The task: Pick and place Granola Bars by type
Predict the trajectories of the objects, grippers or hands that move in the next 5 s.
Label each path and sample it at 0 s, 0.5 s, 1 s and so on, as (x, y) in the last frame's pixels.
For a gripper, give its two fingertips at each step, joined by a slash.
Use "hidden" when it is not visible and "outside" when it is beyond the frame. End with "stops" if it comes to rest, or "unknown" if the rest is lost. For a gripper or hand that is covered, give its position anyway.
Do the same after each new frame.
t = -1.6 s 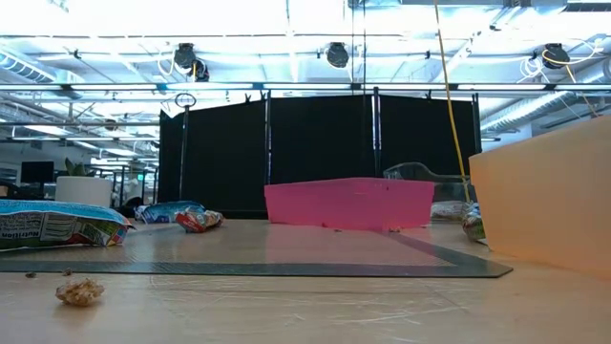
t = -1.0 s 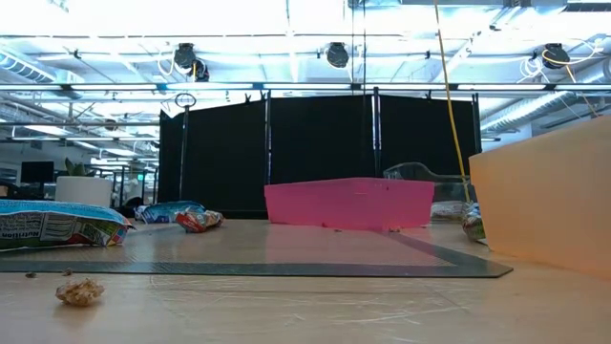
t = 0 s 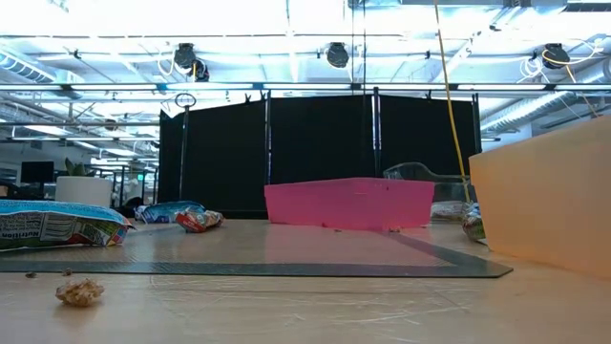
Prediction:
blue and red granola bar: hidden hidden (577, 48) (576, 76) (575, 113) hidden hidden hidden hidden hidden hidden
robot's left gripper: outside outside outside outside outside outside outside outside outside outside (249, 42)/(270, 17)
robot's right gripper: outside outside (590, 24)/(591, 24) (586, 103)/(586, 103) (588, 124)/(588, 124) (577, 173)/(577, 173) (573, 211)/(573, 212) (564, 207)/(607, 221) (511, 56)/(540, 77) outside outside

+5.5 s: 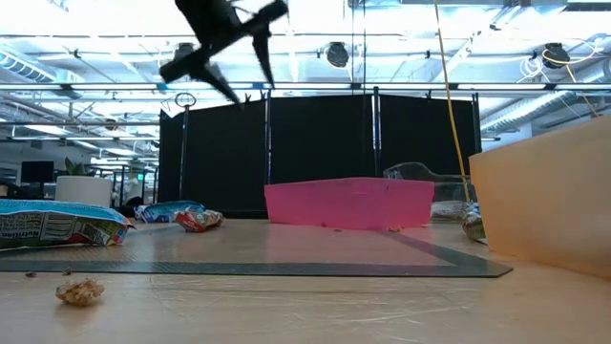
red granola bar: (200, 220) (200, 220) (200, 220) (198, 220) (198, 220) (203, 216) (214, 183) (230, 70) (255, 2) hidden hidden
robot's left gripper: (246, 108)/(275, 90) (192, 160)/(229, 155) (183, 183)/(222, 182) (177, 216)/(217, 219) (181, 223)/(220, 225) (208, 224)/(210, 224) (210, 195)/(212, 196) (233, 70)/(234, 70) outside outside outside

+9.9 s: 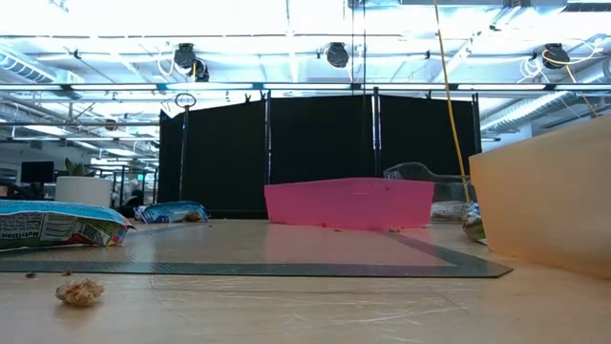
robot's left gripper: outside outside outside outside outside outside outside outside (135, 0)/outside (74, 35)/(90, 6) (8, 76)/(15, 57)

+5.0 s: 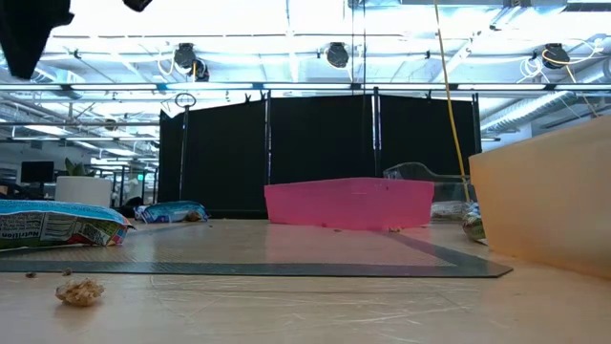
robot's left gripper: (8, 76)/(15, 57) outside outside outside outside (16, 134)/(17, 134) outside outside outside outside outside

